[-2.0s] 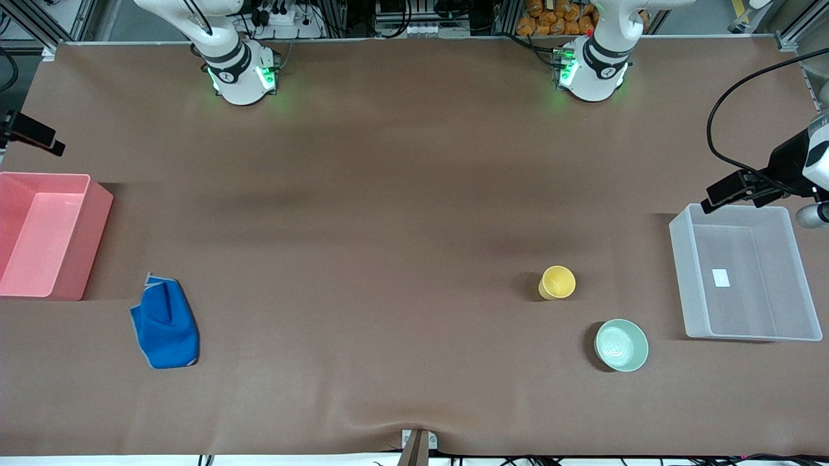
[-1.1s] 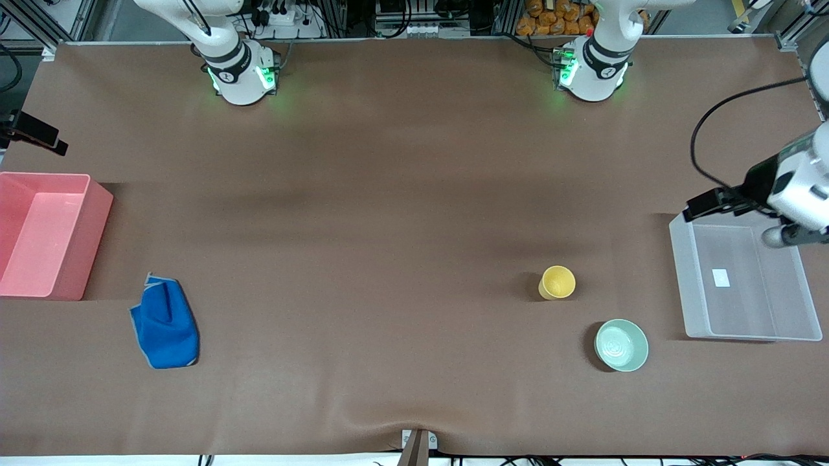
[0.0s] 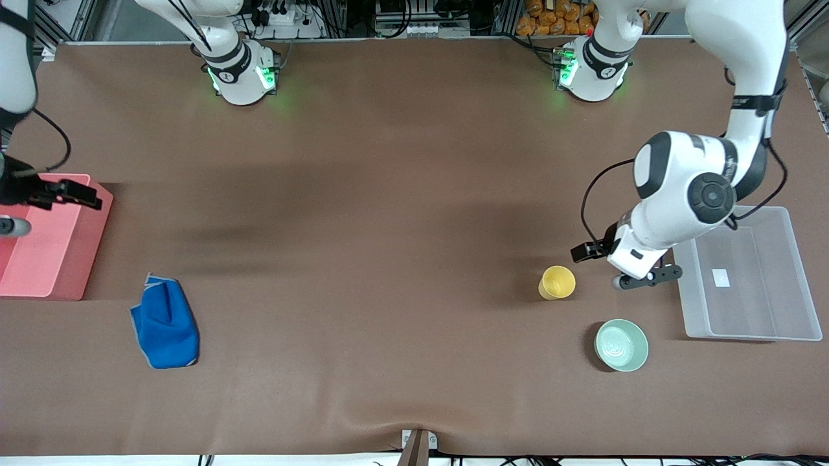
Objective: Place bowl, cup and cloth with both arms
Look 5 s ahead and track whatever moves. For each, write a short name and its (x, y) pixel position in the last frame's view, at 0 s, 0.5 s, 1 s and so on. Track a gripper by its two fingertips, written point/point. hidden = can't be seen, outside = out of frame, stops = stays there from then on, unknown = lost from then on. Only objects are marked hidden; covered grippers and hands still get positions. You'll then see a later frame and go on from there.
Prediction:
yellow cup: (557, 282) (558, 282) (566, 284) (574, 287) (583, 288) (666, 280) (747, 273) (735, 296) (729, 309) (727, 315) (728, 316)
robot's left gripper: (577, 258)/(613, 251) (567, 272)/(601, 265) (563, 276)/(585, 270) (571, 278)/(575, 276) (598, 284)/(599, 284) (698, 273)/(699, 273) (769, 272)/(771, 272) (755, 295)/(756, 295) (746, 310)/(747, 310) (739, 315)/(743, 315) (738, 317)/(759, 316)
robot's right gripper: (52, 205)/(98, 205) (71, 247)/(115, 241) (70, 263)/(112, 259) (83, 294)/(124, 284) (104, 318)/(141, 300) (129, 315)/(163, 297) (130, 311)/(163, 295) (132, 308)/(163, 293) (135, 305)/(166, 290) (140, 303)/(169, 289) (156, 299)/(163, 296)

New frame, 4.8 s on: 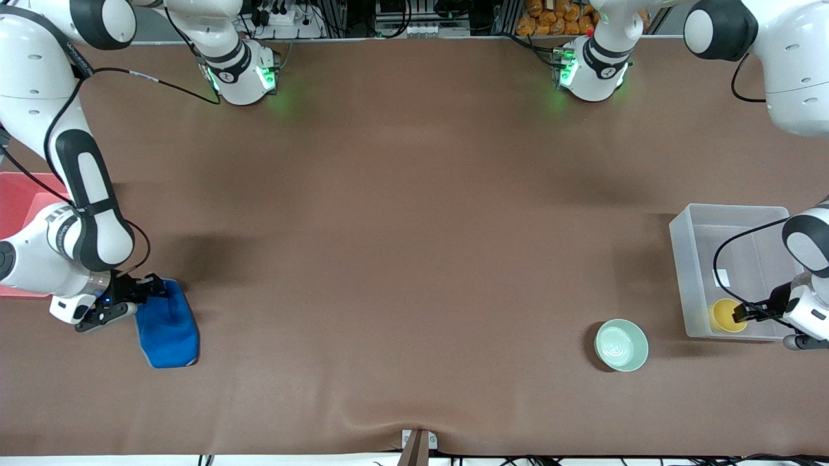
mint green bowl: (620, 344) (620, 344) (620, 344) (620, 344) (620, 344) (620, 344) (623, 343) (625, 343) (641, 340) (691, 316) (740, 280)
blue cloth: (167, 325) (168, 324) (175, 325) (168, 323) (125, 283) (87, 247) (50, 219) (30, 196) (26, 186) (44, 199) (53, 211)
robot's left gripper: (736, 319)/(756, 317) (749, 308)/(775, 308) (740, 306)/(769, 306) (686, 316)/(727, 311) (657, 328)/(695, 322) (636, 333)/(671, 326) (633, 334)/(655, 329) (641, 335)/(643, 335) (655, 339)/(656, 339) (711, 313)/(713, 313) (770, 276)/(772, 276)
robot's right gripper: (150, 301)/(167, 294) (158, 298)/(158, 297) (174, 295)/(175, 295) (161, 292)/(161, 292) (97, 255)/(98, 255) (62, 221)/(63, 221) (25, 196)/(26, 196) outside outside (18, 178)/(19, 178) (34, 202)/(35, 202)

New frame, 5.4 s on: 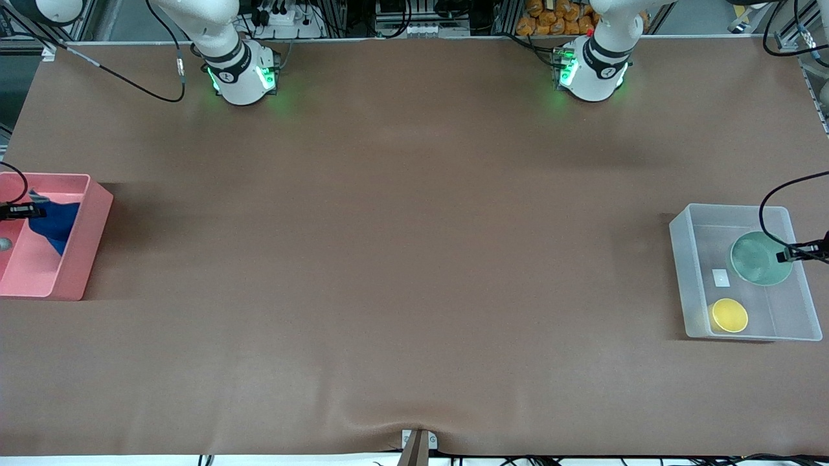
mint green bowl: (760, 259) (744, 258) (729, 257) (720, 256) stops
robot's left gripper: (780, 259)/(781, 259) (760, 253)/(761, 253) (749, 255)/(750, 255) (734, 257)/(737, 257) (728, 263)/(758, 265) (740, 274)/(781, 280) (738, 265)/(782, 265) (702, 252)/(745, 245) (733, 204)/(779, 196) (742, 191)/(791, 183) (740, 202)/(791, 197)
robot's right gripper: (42, 213)/(43, 213) (49, 223)/(51, 223) outside/(20, 229) outside/(28, 230) (37, 204)/(84, 205) (13, 154)/(63, 157) (23, 144)/(73, 149) (19, 148)/(70, 153) (14, 150)/(66, 152) (9, 149)/(62, 152) outside/(54, 150)

